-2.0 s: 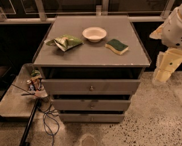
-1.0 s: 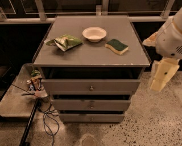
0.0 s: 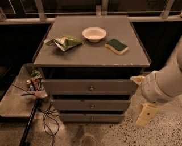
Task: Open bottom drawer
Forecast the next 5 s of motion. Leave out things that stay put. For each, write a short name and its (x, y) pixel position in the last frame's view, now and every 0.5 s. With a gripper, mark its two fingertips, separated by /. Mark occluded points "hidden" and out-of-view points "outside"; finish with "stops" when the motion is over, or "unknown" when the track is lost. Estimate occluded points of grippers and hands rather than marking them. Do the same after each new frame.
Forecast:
robot gripper with yellow fingers: (130, 78)/(138, 127) (128, 81)/(134, 126) (126, 83)/(131, 127) (124, 93)/(127, 132) (125, 103)/(126, 138) (125, 109)/(125, 143) (125, 114)/(124, 145) (122, 115)/(120, 145) (119, 115)/(117, 145) (116, 114)/(113, 144) (112, 114)/(110, 143)

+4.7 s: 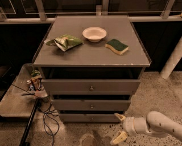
robot gripper with yellow fingers: (115, 114)/(112, 143) (111, 115)/(109, 143) (111, 115)/(107, 141) (111, 114)/(105, 137) (112, 113)/(104, 135) (112, 112)/(103, 133) (113, 112)/(103, 131) (114, 111)/(105, 130) (117, 112)/(106, 129) (116, 112)/(105, 128) (115, 112)/(104, 127)

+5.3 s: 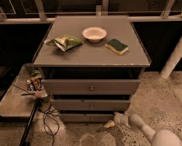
gray drawer with metal knob: (92, 116) (92, 116) (92, 116) (91, 117) (91, 117) (91, 118) (92, 119) stops
robot gripper with yellow fingers: (114, 112)/(104, 126) (114, 112)/(104, 125) (112, 112)/(104, 119) (110, 113)/(105, 120) (108, 114)/(105, 121) (107, 115)/(105, 121) (107, 116)/(105, 123) (107, 118)/(105, 125) (108, 118)/(106, 125) (109, 116)/(105, 124) (110, 117)/(107, 125)

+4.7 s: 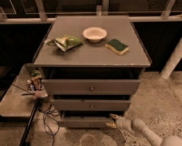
robot gripper with yellow fingers: (109, 114)/(106, 123) (111, 119)/(108, 126) (112, 122)/(110, 127) (113, 124)/(112, 128) (113, 124)/(112, 127) (112, 124)/(112, 126) (115, 120)/(111, 132) (118, 116)/(110, 139) (117, 114)/(109, 137) (117, 113)/(108, 134) (115, 113)/(107, 135)

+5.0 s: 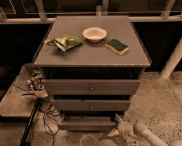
gray drawer with metal knob: (92, 121) (92, 121) (92, 121) (92, 120) (92, 121) (91, 122) (91, 123) (91, 124) stops
robot gripper with yellow fingers: (115, 113)/(107, 135) (114, 115)/(108, 139) (113, 115)/(108, 139) (113, 115)/(107, 137) (112, 115)/(106, 135) (110, 119)/(107, 130) (109, 123)/(107, 131) (109, 125)/(107, 133) (109, 128)/(108, 135) stops

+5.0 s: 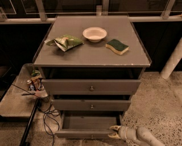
gray drawer with metal knob: (91, 125) (91, 125) (91, 125) (91, 126) (91, 127) (91, 127) (91, 127) (91, 127) (91, 127) (91, 129) (91, 130)
robot gripper with yellow fingers: (109, 128)/(108, 135) (109, 128)/(108, 135) (109, 128)/(108, 135) (110, 129)/(108, 136) (110, 130)/(109, 138) (110, 131)/(109, 139) (110, 131)/(109, 139) (110, 131)/(109, 139) (112, 128)/(109, 140) (111, 132)/(109, 141) (111, 135)/(110, 143)

